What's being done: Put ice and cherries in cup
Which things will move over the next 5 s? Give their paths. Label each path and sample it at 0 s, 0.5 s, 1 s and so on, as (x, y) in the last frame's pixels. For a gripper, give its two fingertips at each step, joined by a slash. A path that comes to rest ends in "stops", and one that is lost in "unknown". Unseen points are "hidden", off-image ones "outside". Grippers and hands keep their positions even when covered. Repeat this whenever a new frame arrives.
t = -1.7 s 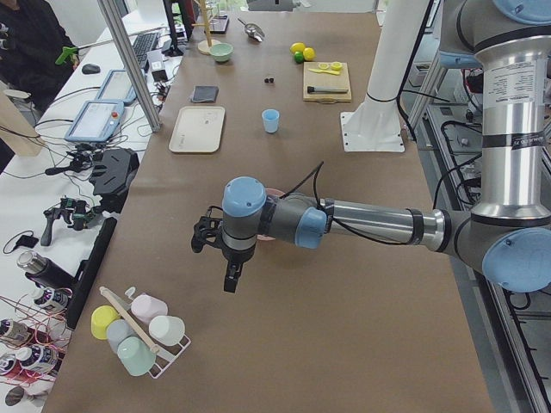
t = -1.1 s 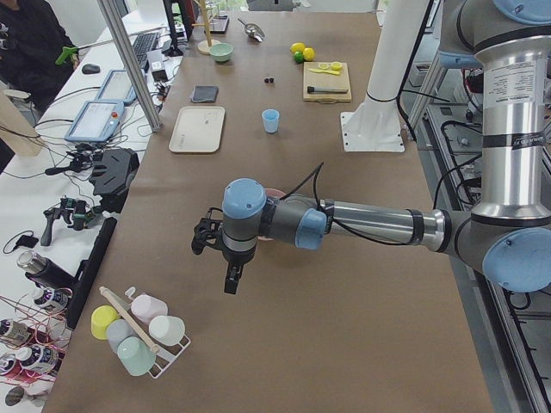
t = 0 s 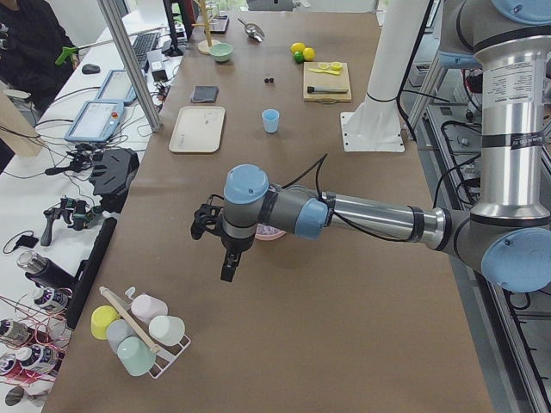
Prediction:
robot's left gripper: (228, 277)/(238, 249) (222, 239)/(237, 216) (230, 221)/(245, 201) (250, 211)/(263, 192) (258, 214)/(269, 196) (261, 219)/(267, 208) (261, 224)/(267, 212) stops

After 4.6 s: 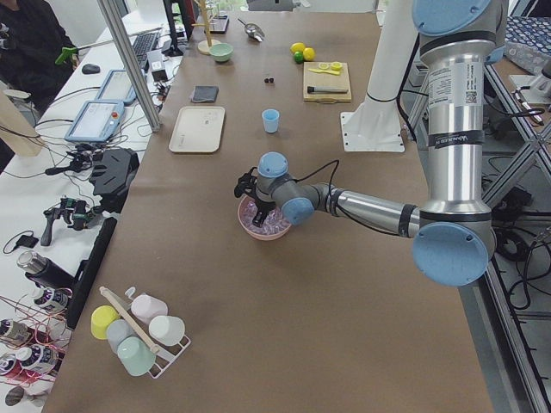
clear ice cube: (258, 224) (258, 224) (258, 224) (258, 224) (258, 224) (254, 217) (247, 206) (241, 152) (256, 118) (264, 112) (267, 114)
robot's left gripper: (259, 226)/(266, 215) (259, 225)/(266, 214) (260, 226)/(267, 215) (261, 228)/(267, 217) (262, 225)/(265, 219) (262, 221)/(265, 216) (251, 208)/(254, 202) (240, 153)/(243, 147) (258, 111)/(259, 105) (265, 111)/(266, 106) (268, 112)/(270, 107)

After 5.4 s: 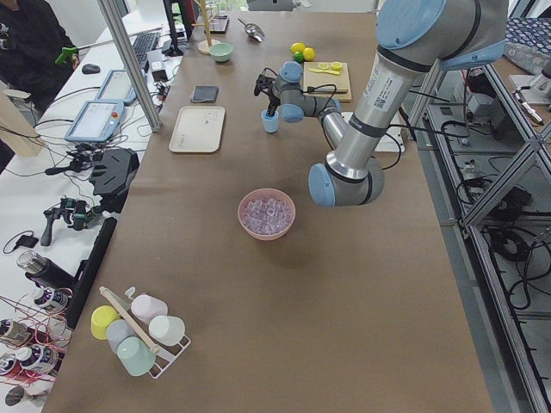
robot's left gripper: (268, 115)/(270, 108) (266, 118)/(272, 101) (254, 133)/(262, 117) (246, 172)/(256, 155) (248, 206)/(258, 188) (249, 216)/(259, 197) (254, 215)/(265, 196) (260, 215)/(268, 194) (261, 217)/(270, 196) (265, 217)/(274, 197) (266, 216)/(275, 198)

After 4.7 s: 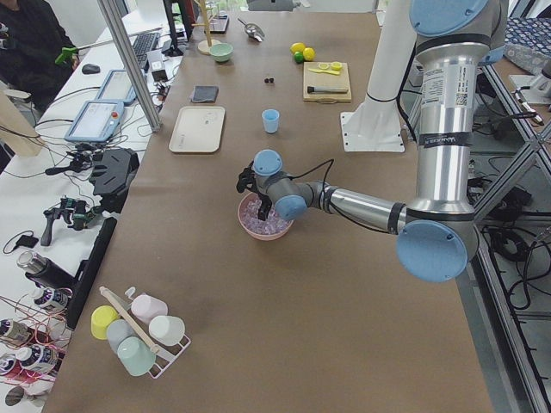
clear ice cube: (264, 215) (264, 215) (265, 213) (263, 211) (254, 208) (244, 188) (239, 136) (263, 105) (267, 111) (267, 115) hidden
robot's left gripper: (265, 217)/(274, 197) (268, 215)/(274, 200) (270, 210)/(273, 204) (271, 208)/(273, 203) (264, 205)/(266, 200) (248, 190)/(251, 185) (242, 127)/(244, 122) (264, 100)/(265, 96) (267, 108)/(268, 103) (267, 112)/(268, 107) (262, 119)/(267, 101)

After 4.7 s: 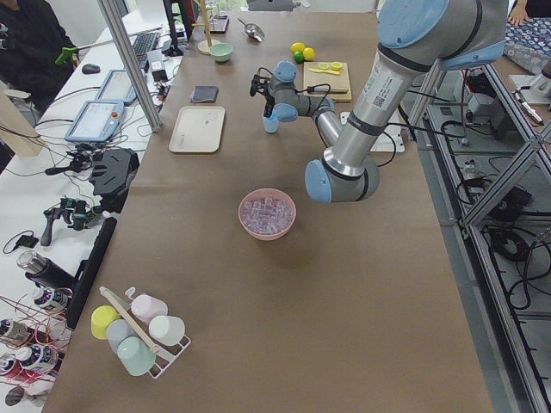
robot's left gripper: (266, 115)/(268, 105) (260, 121)/(264, 103) (254, 143)/(260, 124) (245, 179)/(255, 160) (246, 201)/(257, 181) (253, 212)/(258, 190) (258, 217)/(258, 195) (265, 217)/(258, 196) (273, 217)/(263, 198) (281, 217)/(271, 200) (283, 216)/(275, 203)

